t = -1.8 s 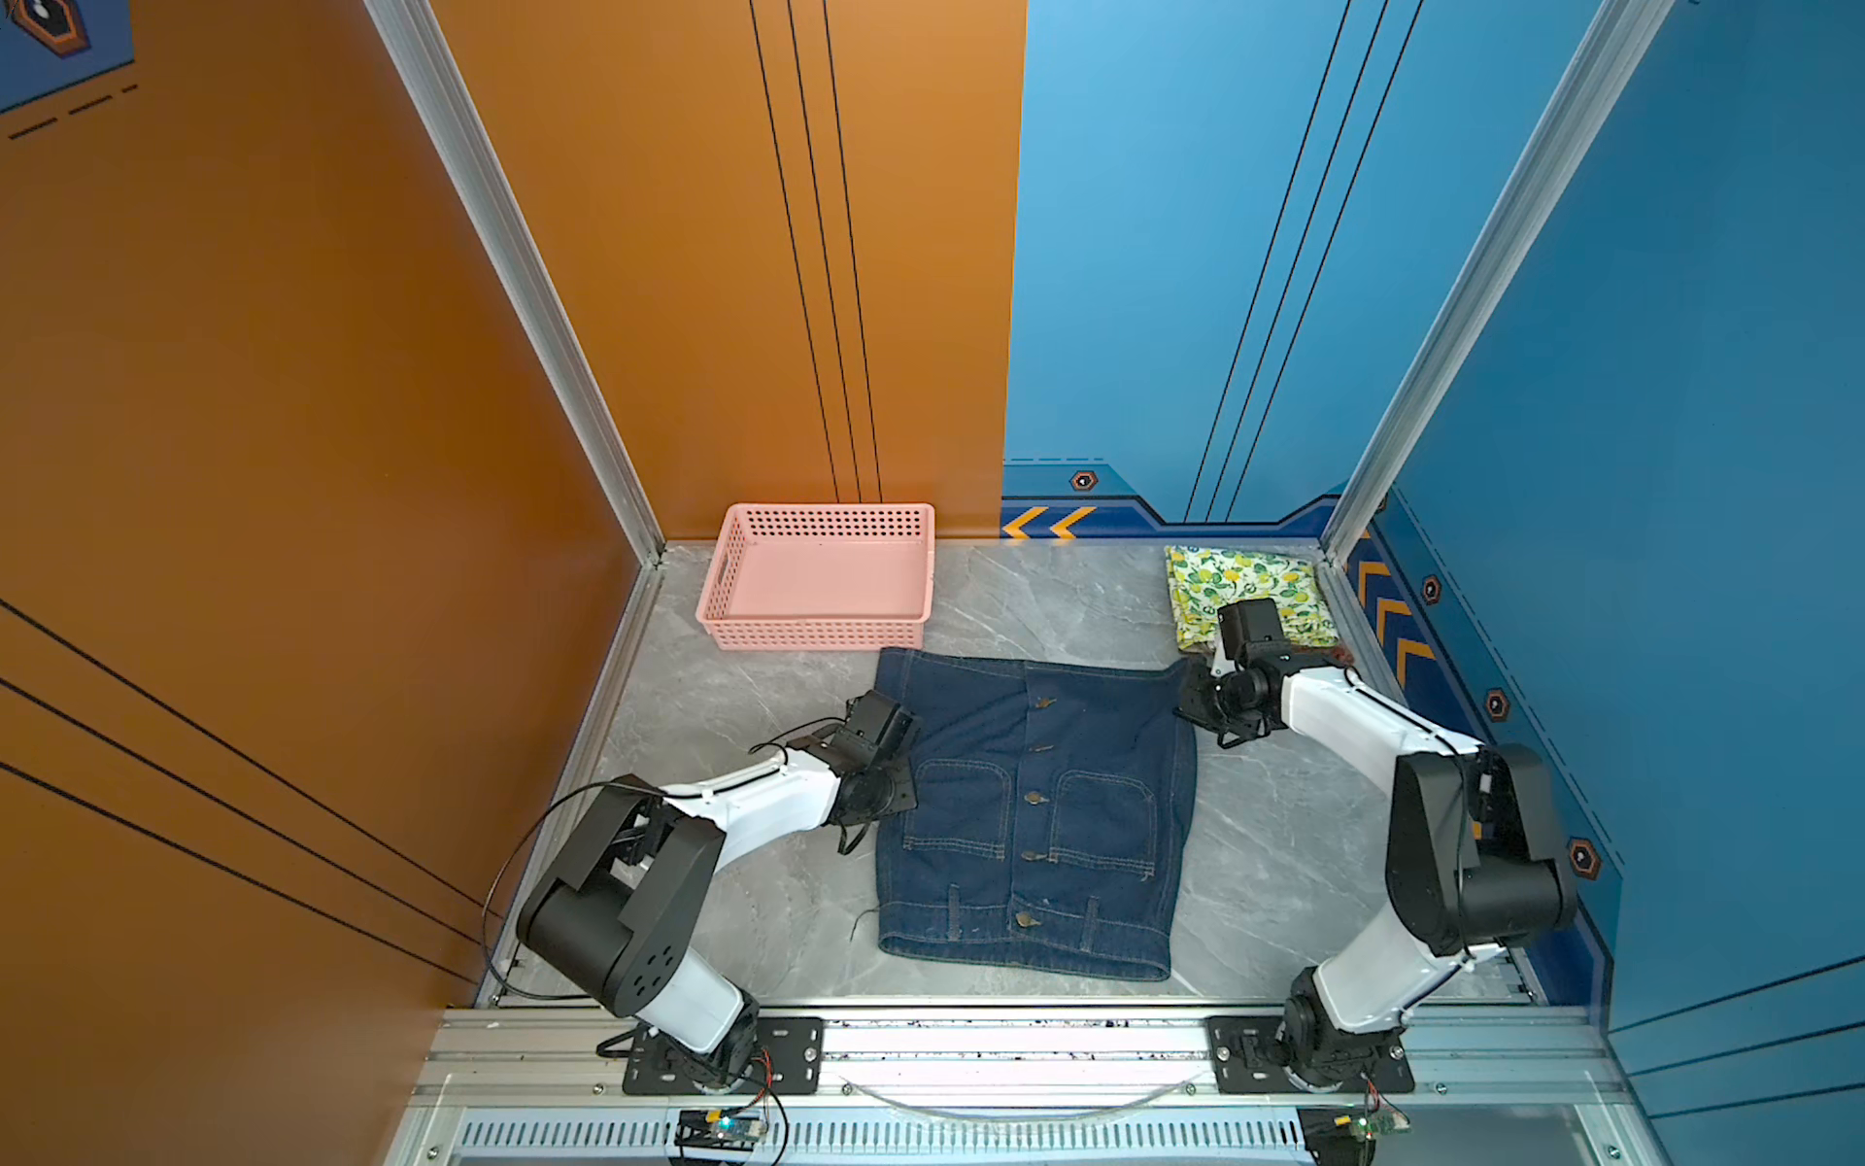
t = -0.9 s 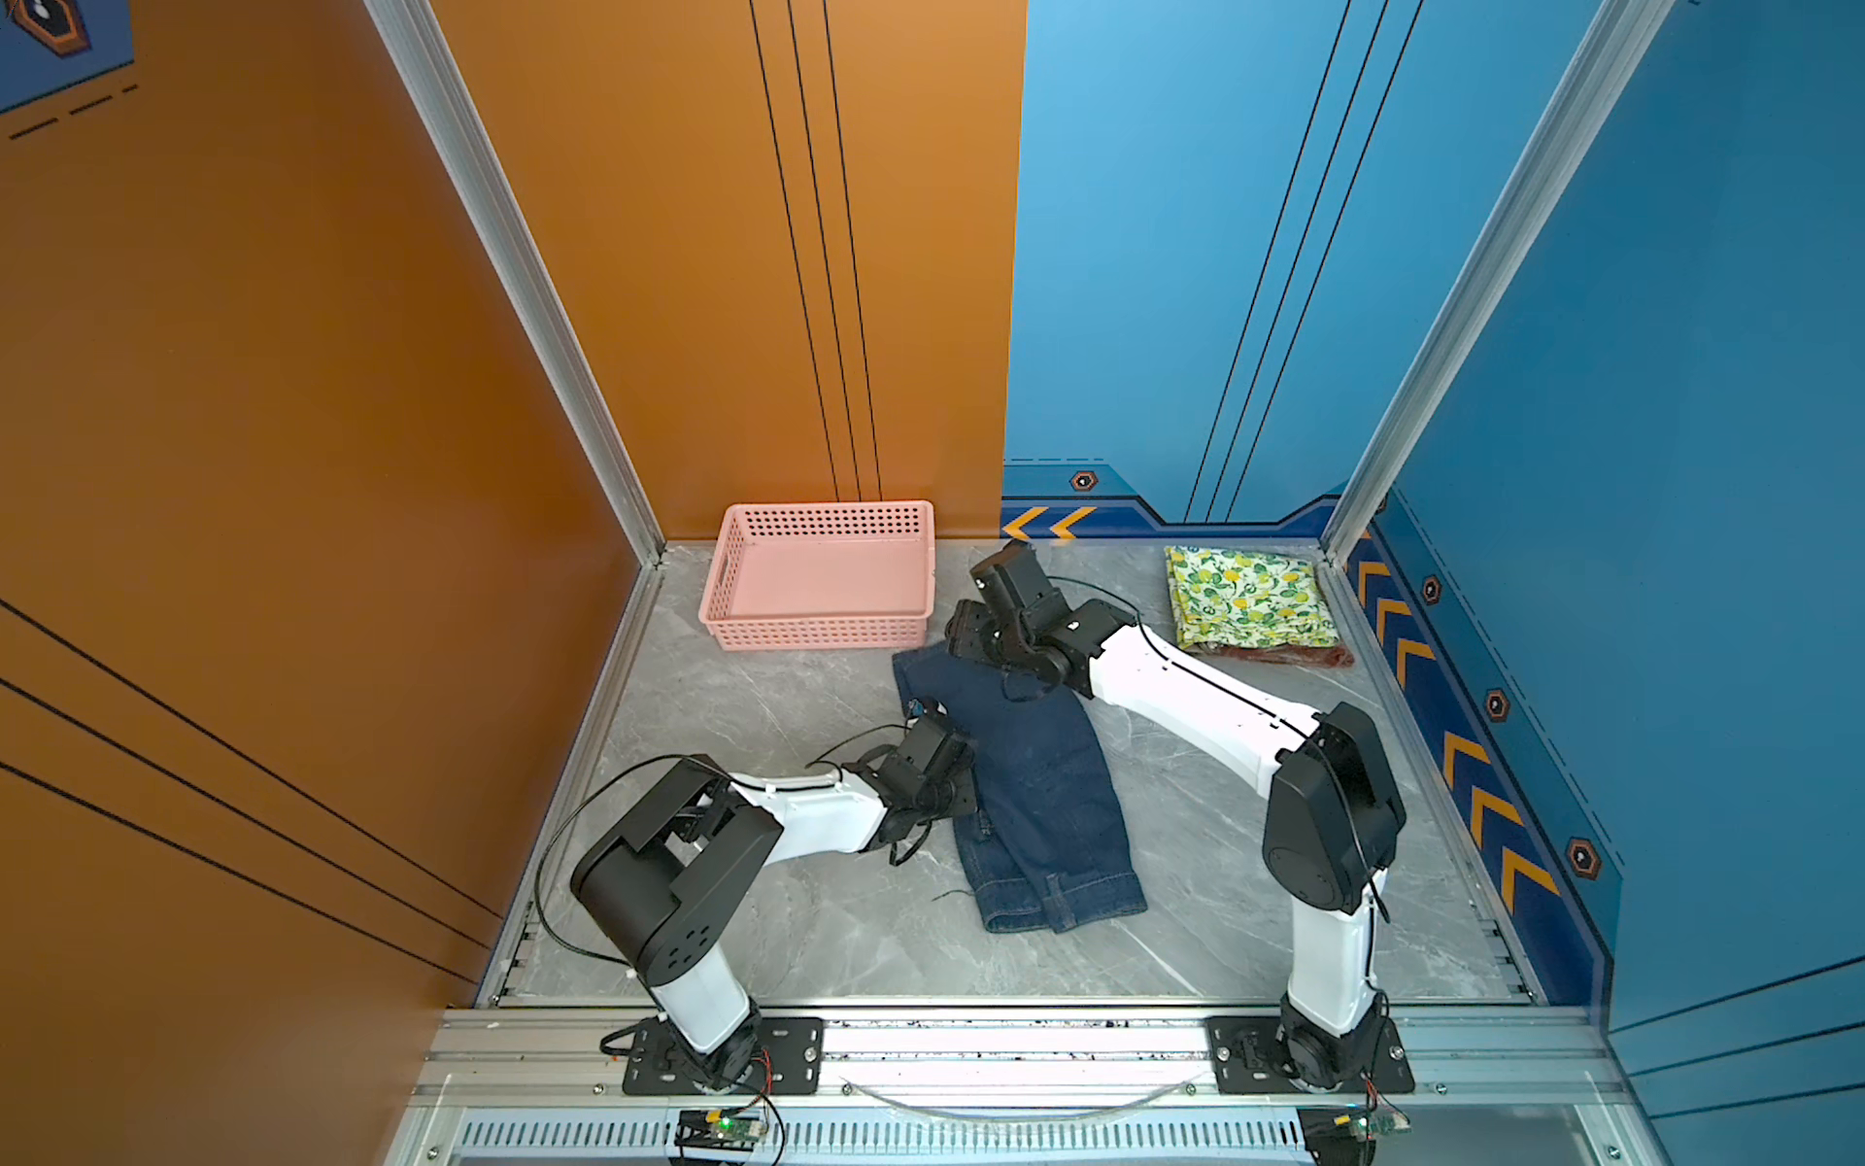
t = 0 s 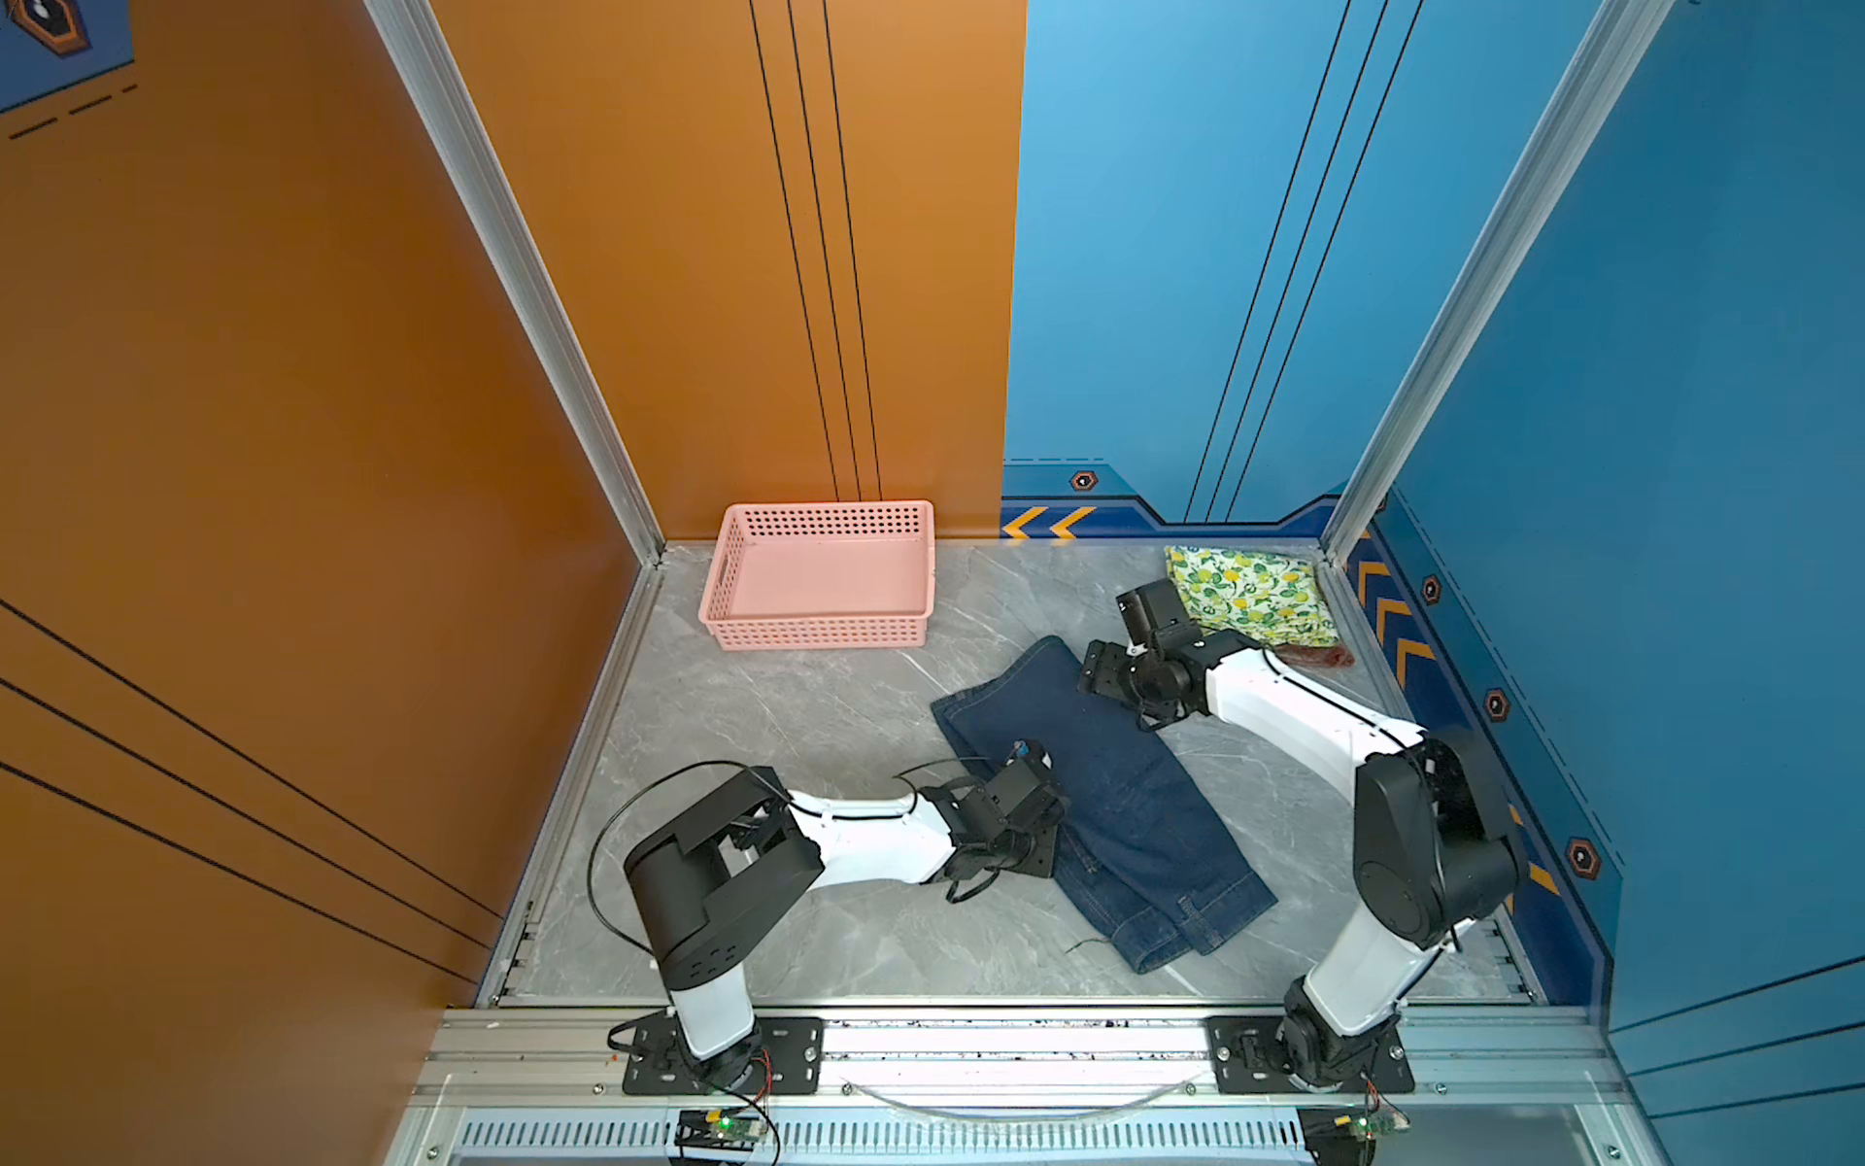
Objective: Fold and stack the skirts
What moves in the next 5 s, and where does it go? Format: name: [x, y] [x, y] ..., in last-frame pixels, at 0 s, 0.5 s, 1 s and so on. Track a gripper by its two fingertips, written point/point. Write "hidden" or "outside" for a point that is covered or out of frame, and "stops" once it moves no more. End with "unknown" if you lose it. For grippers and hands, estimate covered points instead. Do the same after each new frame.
blue denim skirt: [1110, 799] [1075, 781] [1034, 764] [1023, 765] [1014, 754] stops
robot's left gripper: [1036, 841]/[1056, 845] [872, 797]/[910, 790] [836, 792]/[876, 783] [896, 734]/[935, 735] [897, 749]/[933, 751] [898, 819]/[938, 813] [853, 825]/[891, 807] [863, 834]/[896, 817] [884, 826]/[886, 825] [884, 814]/[884, 814] [850, 736]/[851, 735]
robot's right gripper: [1080, 677]/[1134, 696] [984, 700]/[1037, 701] [941, 732]/[995, 707] [1044, 746]/[1111, 745] [1059, 757]/[1125, 761] [1033, 706]/[1094, 702] [1113, 689]/[1176, 702] [1152, 713]/[1211, 738] [1142, 734]/[1187, 754] [1155, 717]/[1156, 717] [1149, 659]/[1150, 660]

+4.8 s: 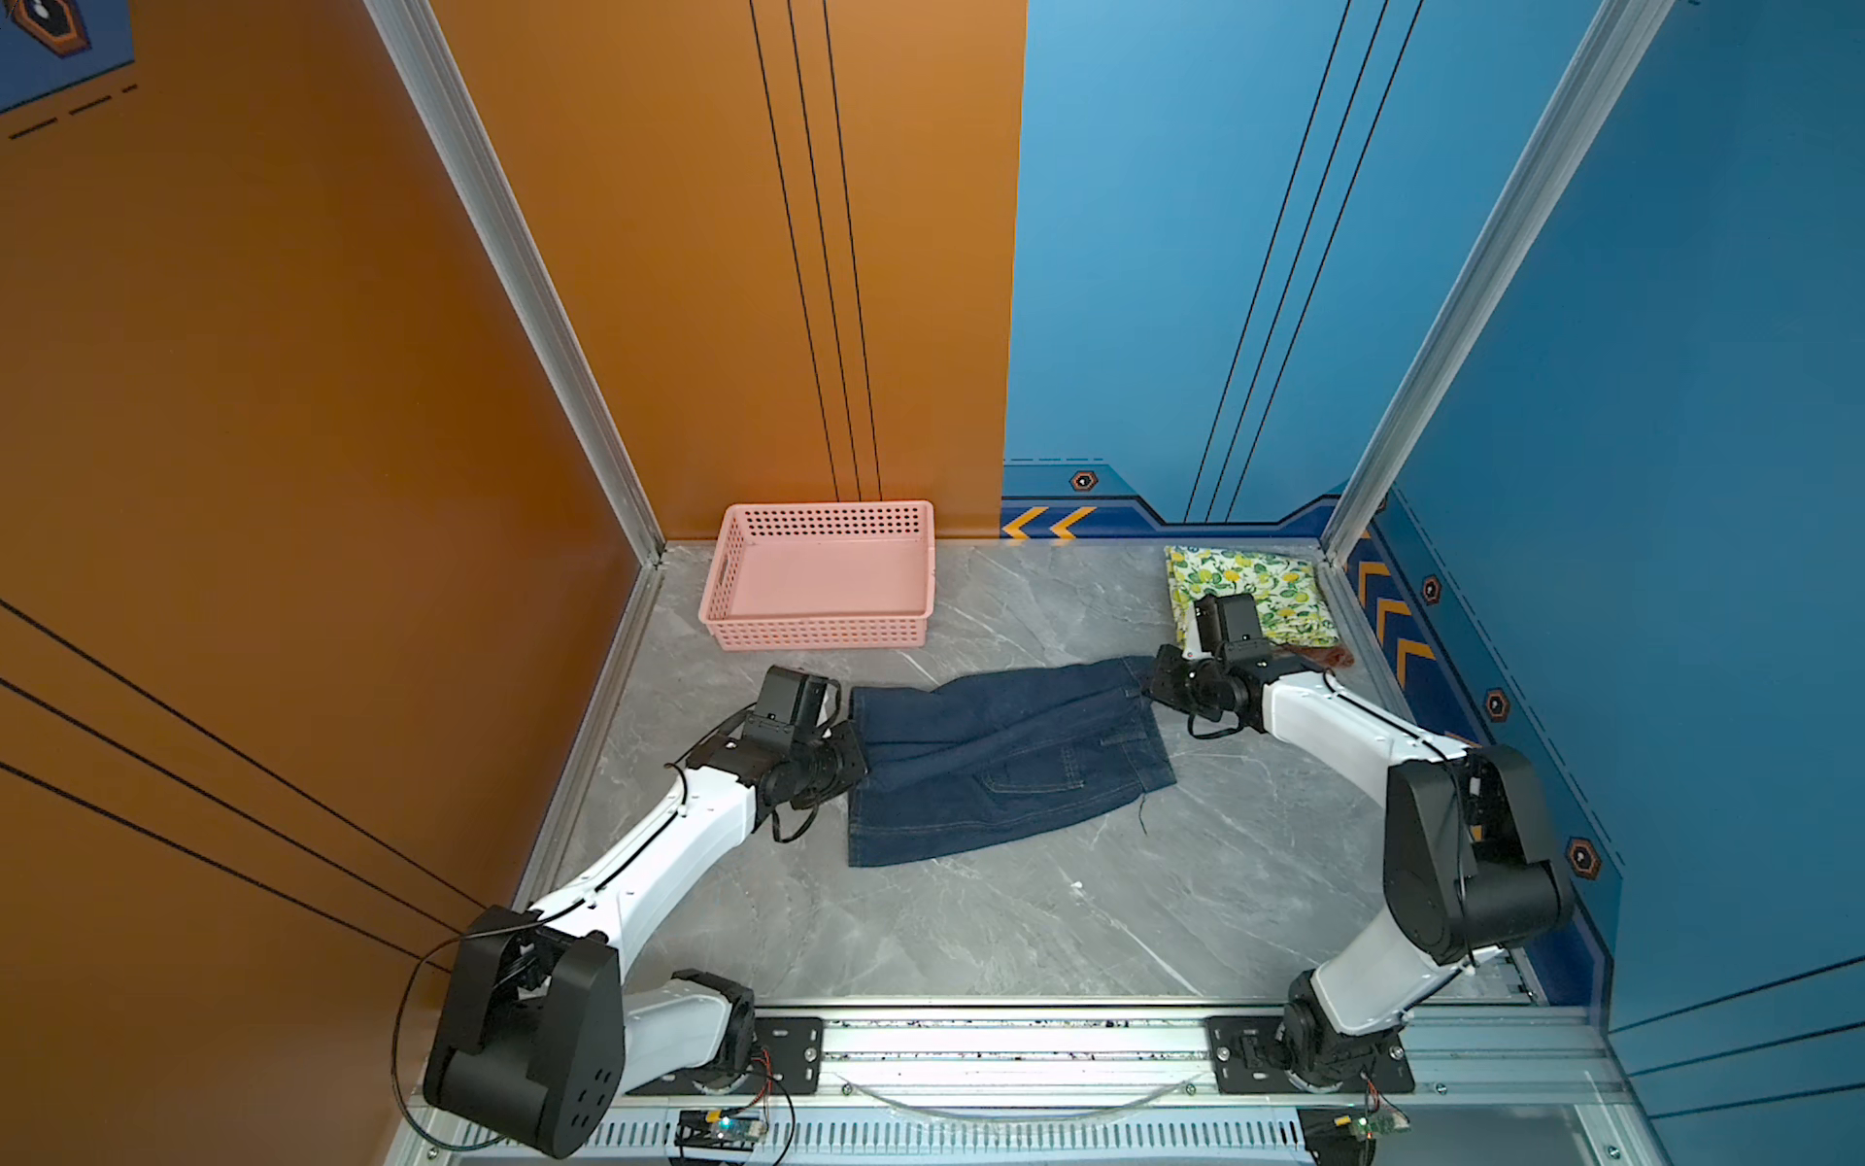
robot's left gripper: [865, 764]/[866, 764] [844, 763]/[845, 763] [864, 840]/[865, 839] [831, 810]/[875, 792] [903, 747]/[950, 737] [896, 746]/[937, 733] [862, 746]/[904, 727] [980, 703]/[1023, 692] [1020, 686]/[1058, 674] [958, 689]/[988, 669] [886, 696]/[910, 671]
robot's right gripper: [1150, 682]/[1152, 682] [1146, 691]/[1148, 692] [1159, 770]/[1160, 771] [1147, 727]/[1195, 738] [1060, 665]/[1117, 678] [1065, 681]/[1118, 702] [1076, 678]/[1128, 698] [1076, 660]/[1127, 683] [1081, 680]/[1127, 708] stops

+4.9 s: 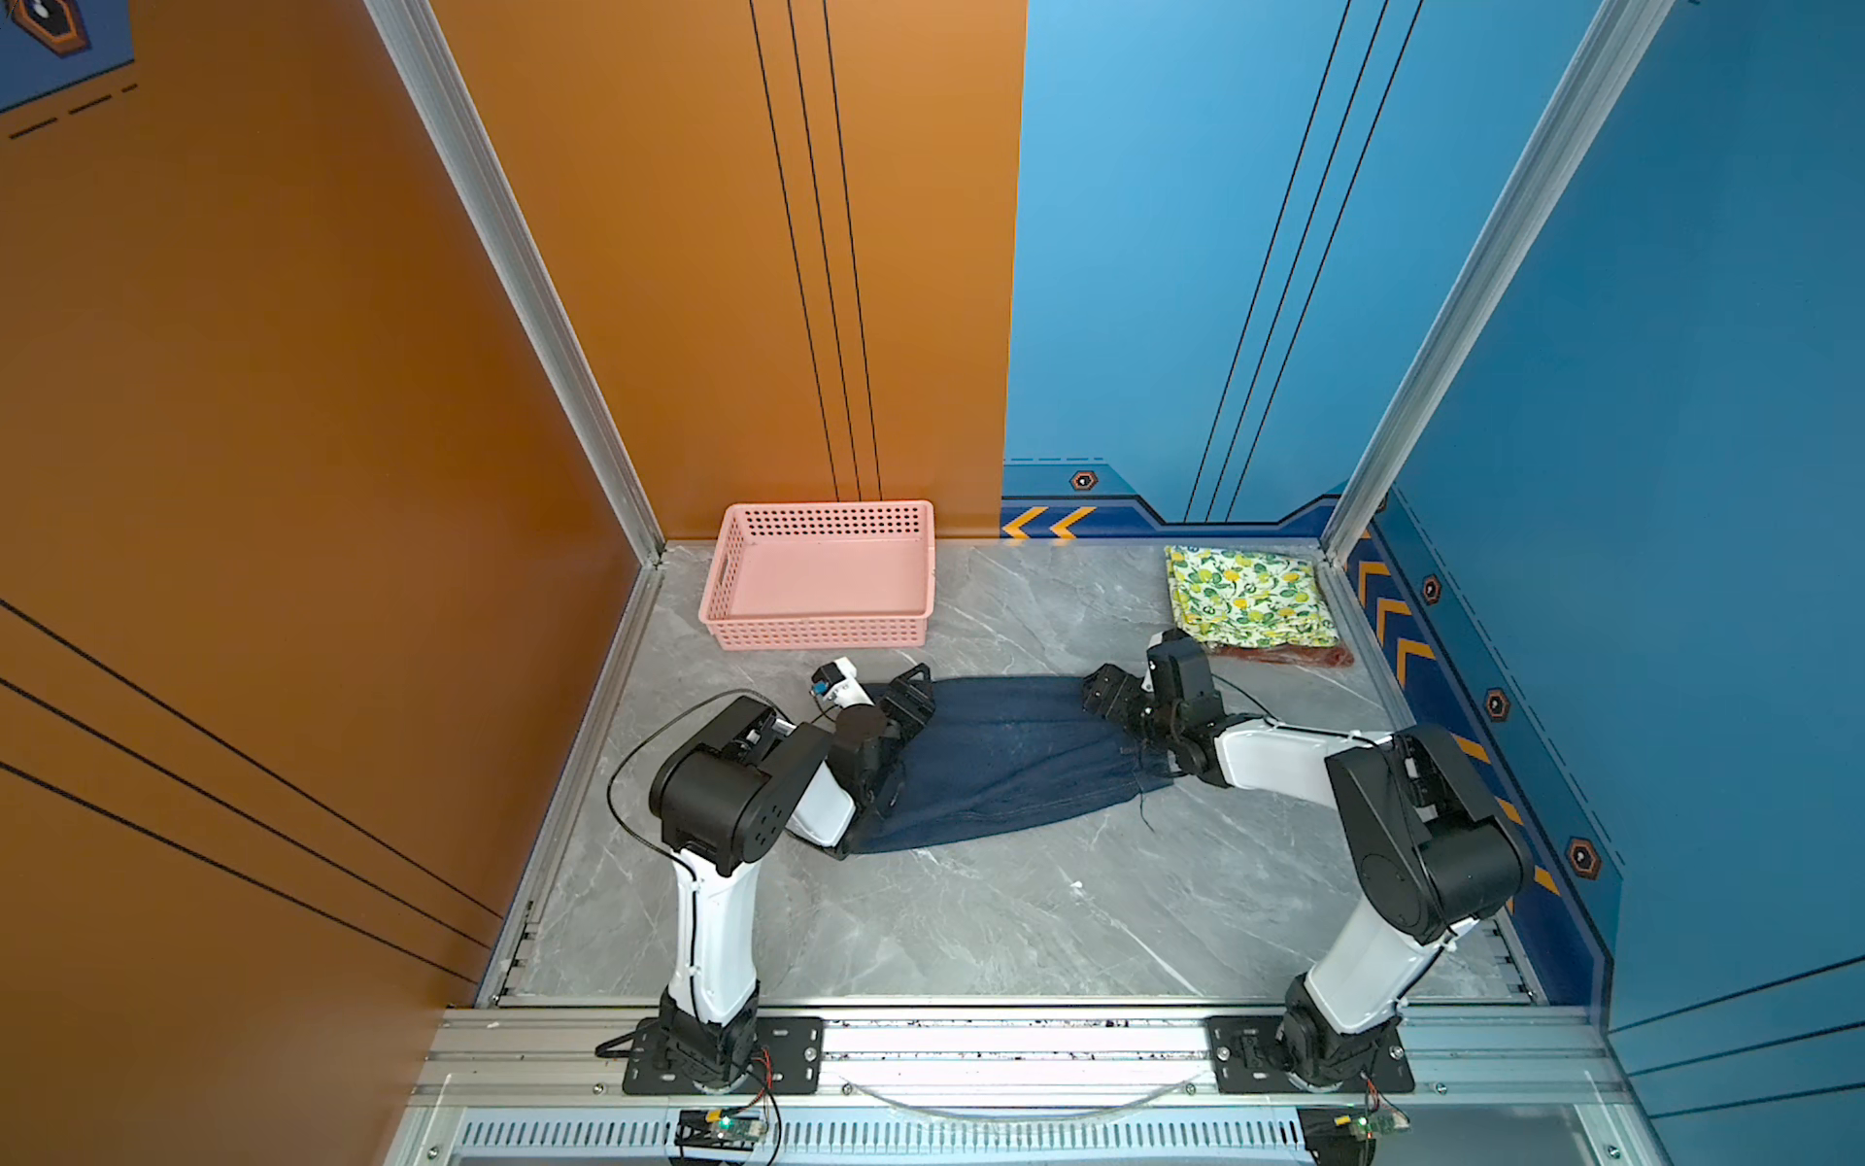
robot's left gripper: [901, 691]/[924, 668] [851, 707]/[871, 679] [812, 727]/[834, 694] [814, 731]/[847, 699] [844, 777]/[887, 753] [857, 768]/[896, 749] [877, 754]/[885, 750] [885, 747]/[887, 746] [898, 741]/[900, 740] [910, 744]/[912, 743] [954, 777]/[956, 776]
robot's right gripper: [1084, 685]/[1132, 712] [1084, 687]/[1133, 713] [1094, 686]/[1147, 712] [1120, 663]/[1178, 688] [1154, 705]/[1206, 736] [1152, 745]/[1185, 768] [1157, 753]/[1159, 754] [1141, 714]/[1142, 715] [1016, 696]/[1018, 696] [956, 669]/[1001, 674] [988, 719]/[1043, 714]

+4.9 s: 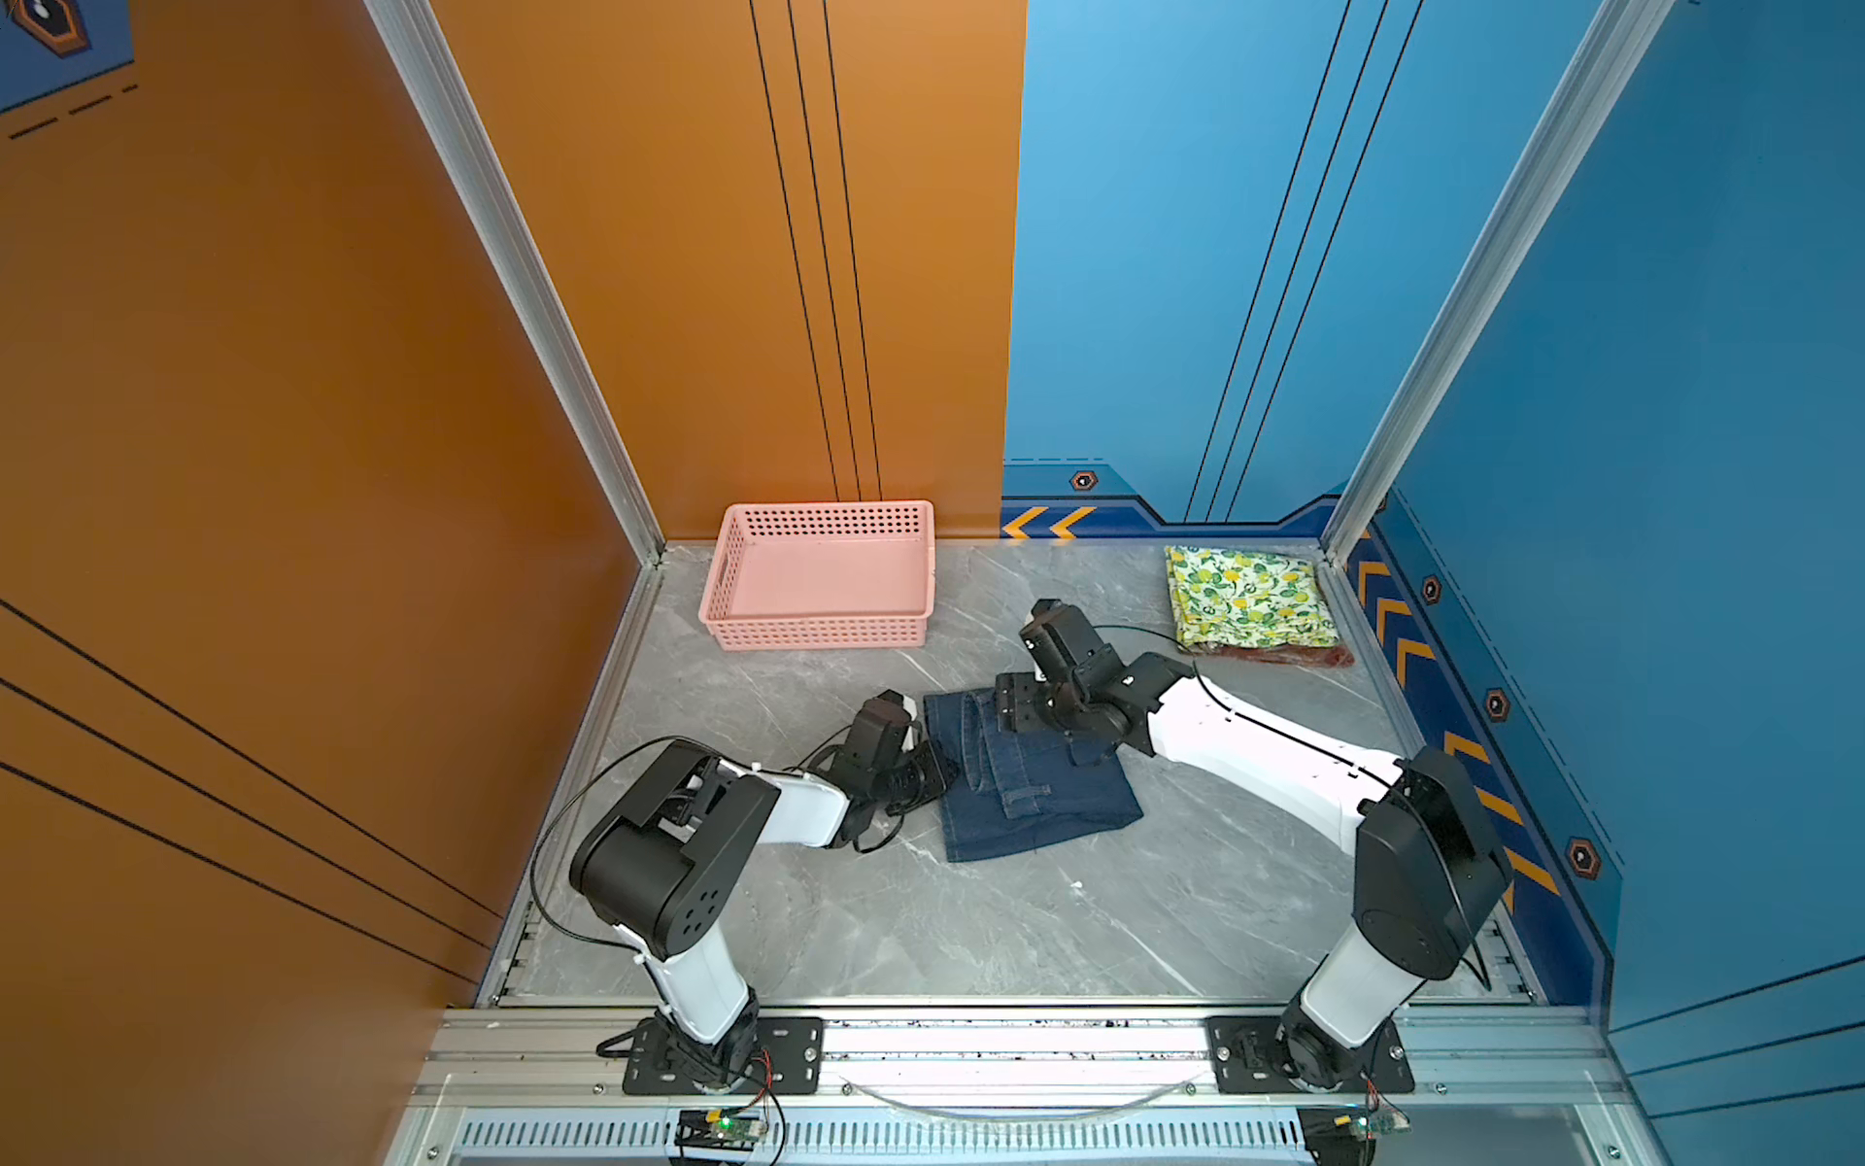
robot's left gripper: [955, 773]/[957, 772] [958, 777]/[959, 776] [956, 775]/[958, 774] [956, 775]/[958, 774] [956, 775]/[957, 774] [941, 783]/[945, 781] [888, 795]/[917, 783] [903, 790]/[918, 784] [924, 784]/[924, 783] [928, 780]/[928, 780] [881, 772]/[907, 762]
robot's right gripper: [994, 704]/[1047, 702] [981, 763]/[1035, 751] [996, 771]/[1010, 768] [999, 746]/[1002, 746] [975, 757]/[981, 757] [966, 747]/[1015, 748] [969, 754]/[1018, 751] [938, 776]/[975, 767] [962, 769]/[963, 769] [931, 776]/[945, 775] [936, 751]/[986, 753]

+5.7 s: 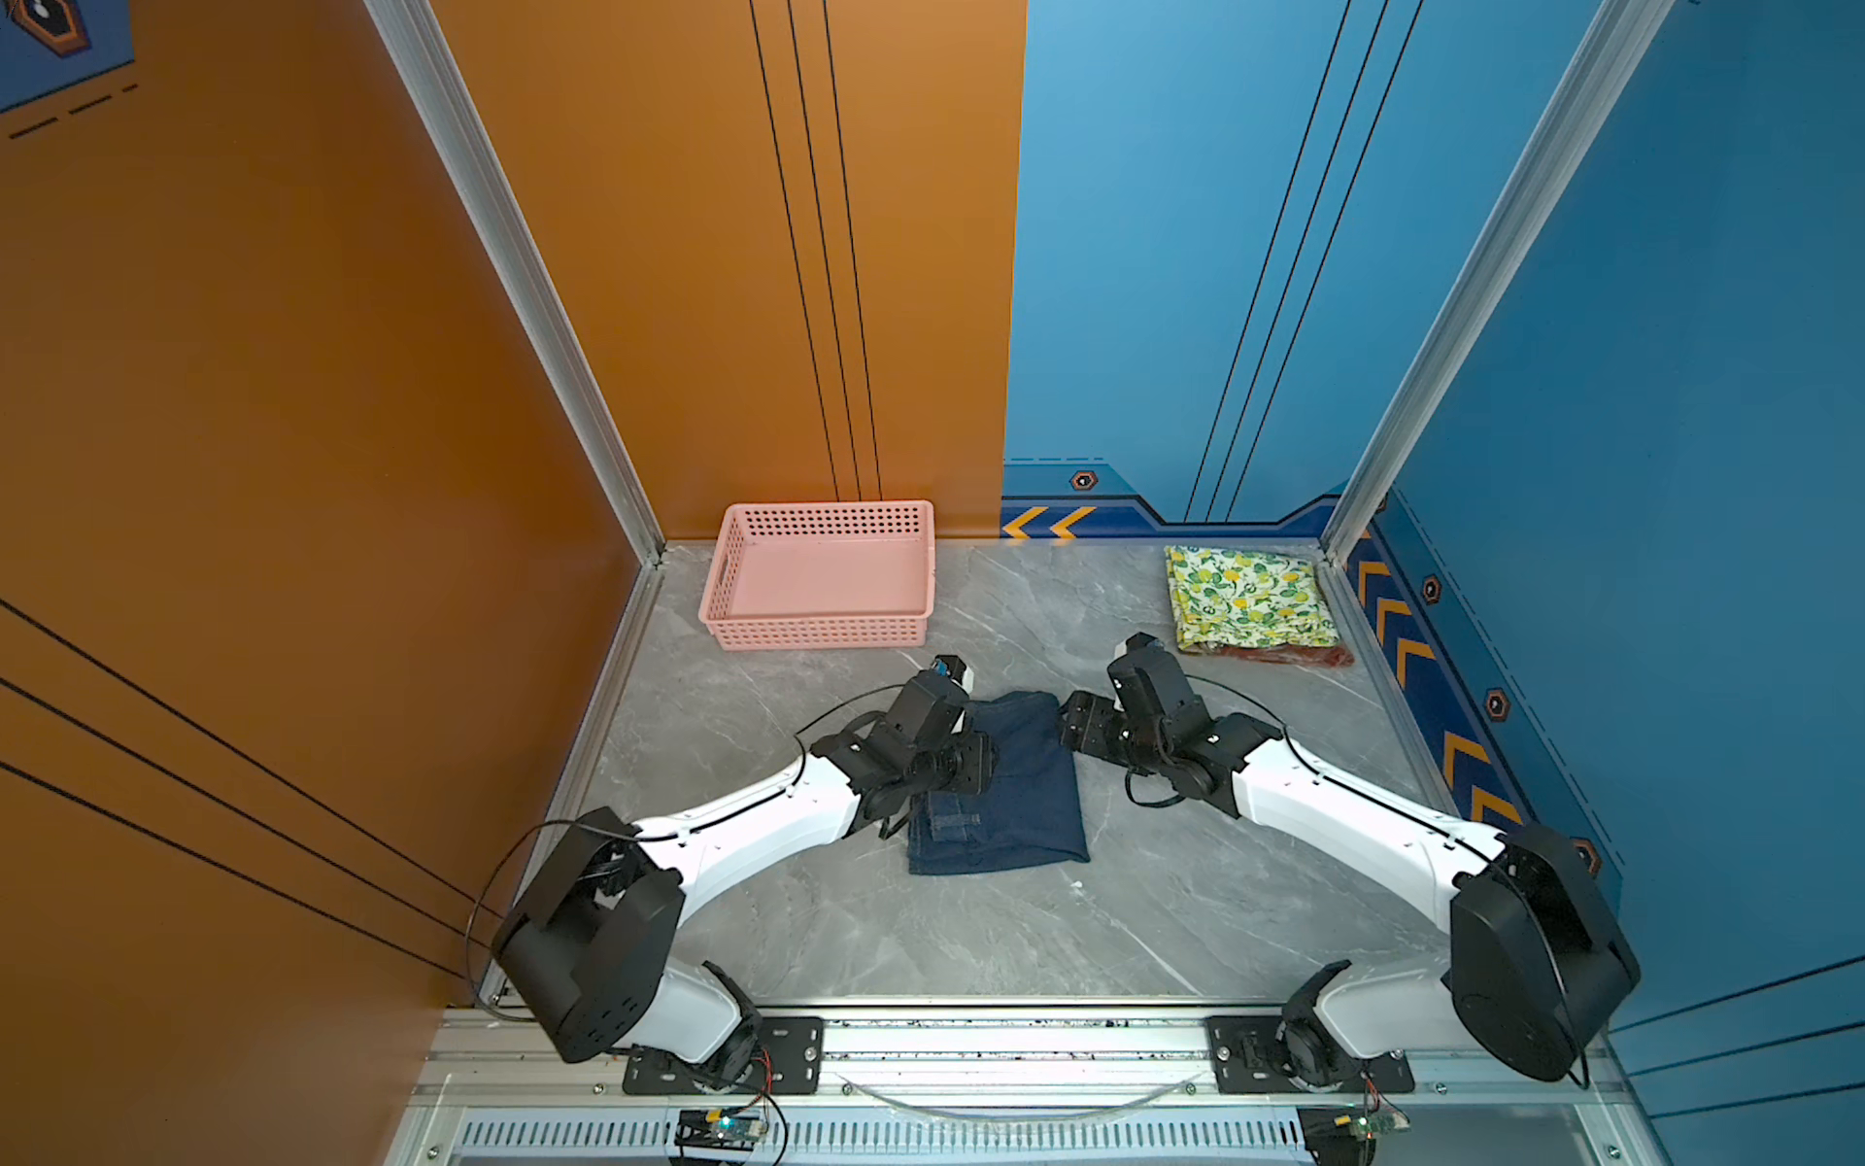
blue denim skirt: [997, 784] [994, 778] [994, 778] [996, 778] [998, 778] [999, 778] [999, 778] [999, 778] [999, 778] [1005, 778] [1046, 767]
robot's left gripper: [964, 750]/[997, 754] [944, 758]/[969, 754] [945, 758]/[961, 754] [945, 758]/[953, 756] [945, 761]/[952, 759] [947, 761]/[955, 759] [939, 724]/[971, 718] [895, 776]/[936, 766] [921, 770]/[960, 761] [949, 776]/[974, 772] [1001, 750]/[1009, 747]
robot's right gripper: [1056, 718]/[1106, 733] [1043, 734]/[1096, 742] [1048, 740]/[1095, 745] [1036, 715]/[1046, 716] [1027, 716]/[1055, 717] [1031, 814]/[1060, 810] [1054, 726]/[1098, 730] [1017, 749]/[1061, 749] [1007, 761]/[1048, 761] [999, 757]/[1038, 760] [1082, 691]/[1125, 700]

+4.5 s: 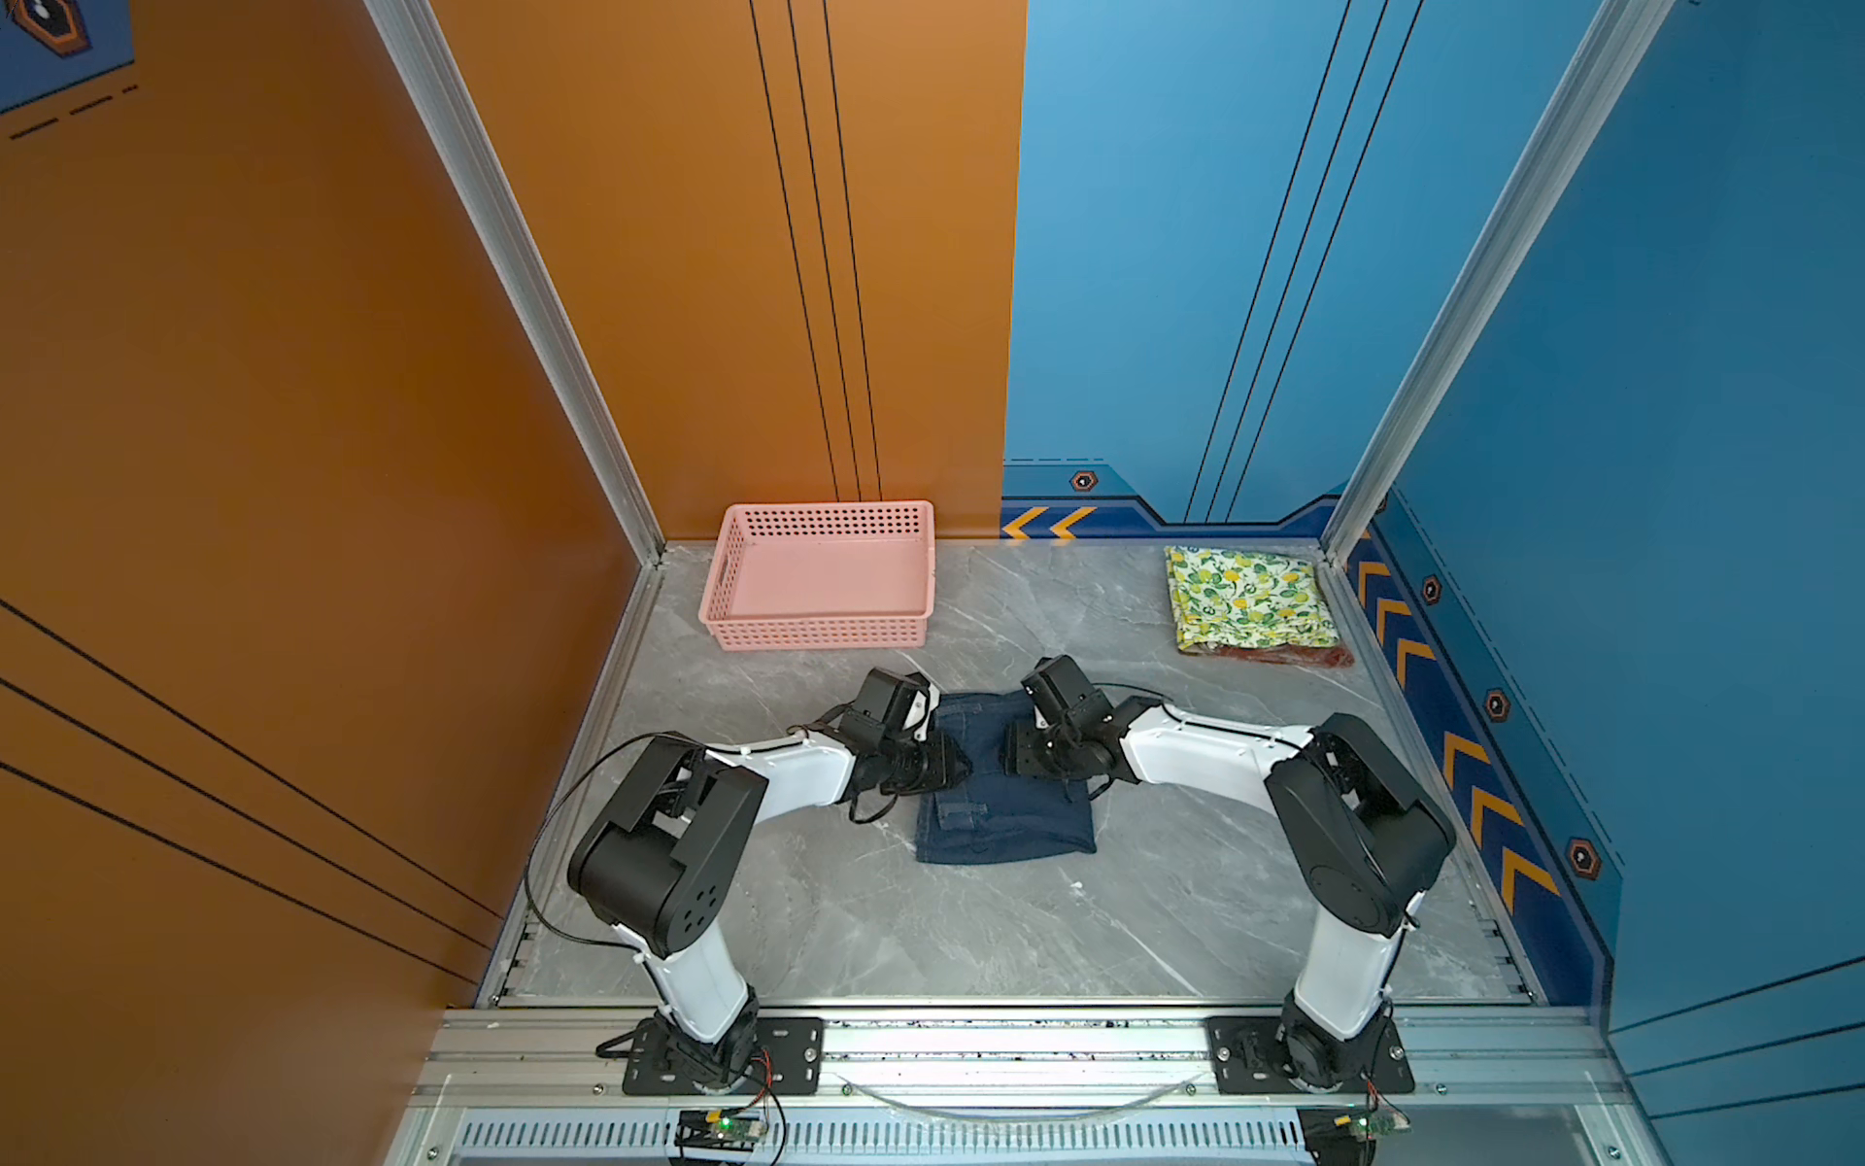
blue denim skirt: [1005, 778] [1046, 767] [1101, 650] [1179, 584] [1176, 587] [1133, 637] [1113, 691] [1101, 723] stops
robot's left gripper: [949, 776]/[974, 771] [1001, 750]/[1009, 747] [1089, 615]/[1096, 612] [1177, 532]/[1182, 529] [1170, 534]/[1174, 531] [1105, 597]/[1109, 594] [1083, 693]/[1088, 689] [1042, 750]/[1084, 722] [911, 780]/[965, 750] [851, 777]/[900, 739] [845, 770]/[891, 732]
robot's right gripper: [999, 757]/[1038, 760] [1082, 691]/[1125, 700] [1213, 675]/[1259, 694] [1270, 660]/[1316, 685] [1261, 664]/[1304, 690] [1237, 677]/[1281, 700] [1198, 728]/[1243, 751] [1166, 742]/[1225, 765] [1070, 765]/[1139, 737] [1037, 773]/[1078, 719] [1049, 747]/[1081, 697]

